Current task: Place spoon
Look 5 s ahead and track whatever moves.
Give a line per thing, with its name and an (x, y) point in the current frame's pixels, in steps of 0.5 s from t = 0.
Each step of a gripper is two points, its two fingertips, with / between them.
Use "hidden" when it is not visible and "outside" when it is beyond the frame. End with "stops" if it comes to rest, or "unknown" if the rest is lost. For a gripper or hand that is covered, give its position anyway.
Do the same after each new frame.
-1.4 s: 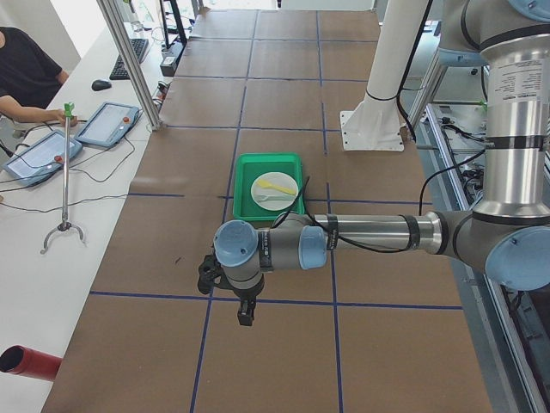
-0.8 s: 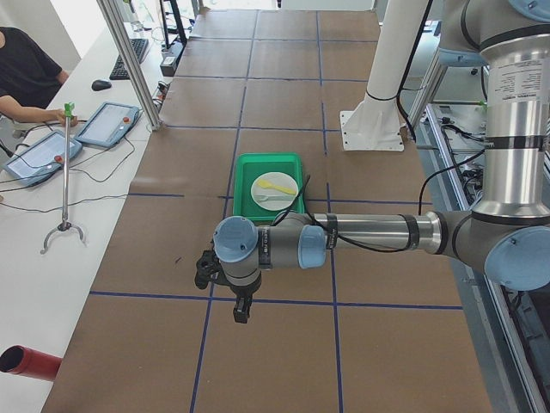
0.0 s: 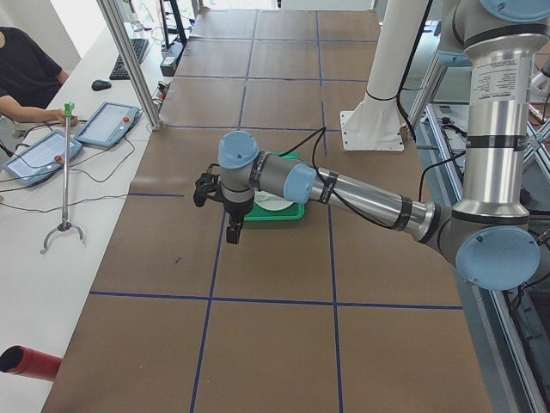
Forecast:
robot's left gripper: (235, 243)/(242, 216) (254, 197)/(257, 174) (265, 181)/(265, 162) (270, 187)/(268, 170) (273, 191)/(272, 176) (274, 191)/(273, 178) (274, 193)/(273, 180) (273, 193)/(273, 180) (274, 192)/(273, 180) (274, 191)/(274, 184) (274, 189)/(274, 186)

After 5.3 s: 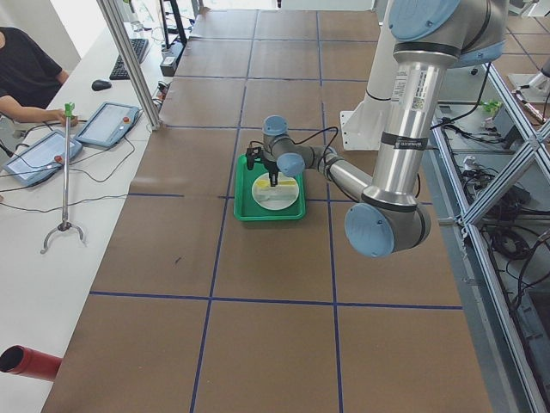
yellow plastic spoon: (276, 182) (275, 171) (273, 165) (272, 162) (272, 160) (272, 163) stops
robot's left gripper: (273, 187)/(273, 184) (274, 175)/(274, 172) (270, 166)/(271, 163) (268, 158)/(268, 155) (270, 164)/(270, 161) (272, 169)/(272, 166) (272, 171)/(272, 165) (270, 161)/(270, 150) (249, 152)/(252, 135) (226, 169)/(235, 152) (216, 254)/(228, 228)

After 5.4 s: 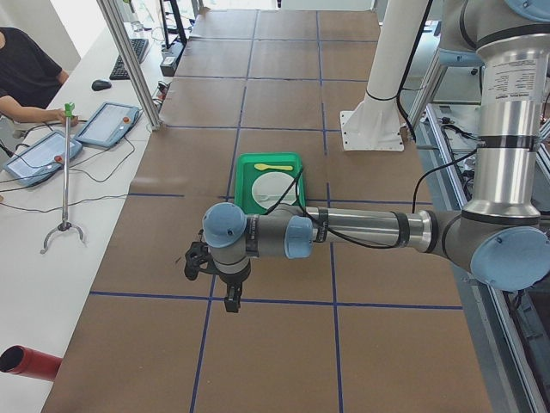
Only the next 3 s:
robot's left gripper: (236, 304)/(241, 272) (246, 317)/(251, 284) stops

